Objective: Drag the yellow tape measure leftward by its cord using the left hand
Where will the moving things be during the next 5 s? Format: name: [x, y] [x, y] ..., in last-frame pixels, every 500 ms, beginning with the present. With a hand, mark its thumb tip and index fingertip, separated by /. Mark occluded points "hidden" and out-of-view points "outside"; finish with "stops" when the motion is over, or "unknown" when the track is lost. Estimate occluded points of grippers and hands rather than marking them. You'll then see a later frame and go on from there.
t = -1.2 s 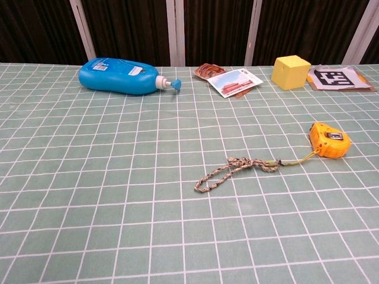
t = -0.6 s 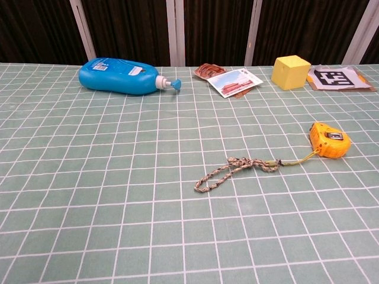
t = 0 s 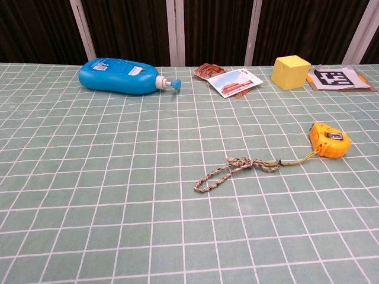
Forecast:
yellow tape measure: [329, 141] [329, 141] [329, 141] [329, 141] [329, 141] [329, 141] [329, 141] [329, 141] [329, 141] [285, 144] [205, 145]
braided cord: [238, 170] [238, 170] [238, 170] [238, 170] [238, 170] [238, 170] [238, 169] [238, 168] [233, 160] [177, 127] [96, 105]
left robot hand: outside [64, 145]/[89, 114] [140, 167]/[155, 147] [174, 186]/[182, 172] [193, 190]/[198, 183] [196, 190]/[201, 184] [196, 190]/[201, 184] [196, 186]/[199, 182] [182, 164]/[185, 161] [126, 115]/[128, 112] [62, 86]/[65, 82]

